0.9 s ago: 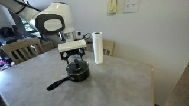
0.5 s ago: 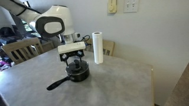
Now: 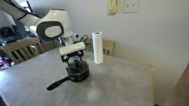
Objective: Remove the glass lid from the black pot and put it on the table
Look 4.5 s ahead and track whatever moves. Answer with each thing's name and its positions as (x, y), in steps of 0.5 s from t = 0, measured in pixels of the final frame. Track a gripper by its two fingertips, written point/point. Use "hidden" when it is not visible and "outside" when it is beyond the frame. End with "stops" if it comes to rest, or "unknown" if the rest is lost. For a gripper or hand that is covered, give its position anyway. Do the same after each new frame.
glass lid with black knob: (77, 67) (79, 67) (79, 67) (75, 65) (63, 64) (52, 66) (54, 68) (53, 71) (51, 74) (50, 76)
robot gripper: (69, 66)/(82, 62) (76, 66)/(82, 64) (77, 65)/(81, 63) (72, 62)/(77, 60) (60, 60)/(66, 59) (49, 62)/(55, 61) (51, 65)/(56, 63) (49, 67)/(56, 64) (46, 68)/(55, 65) (43, 70)/(54, 66)

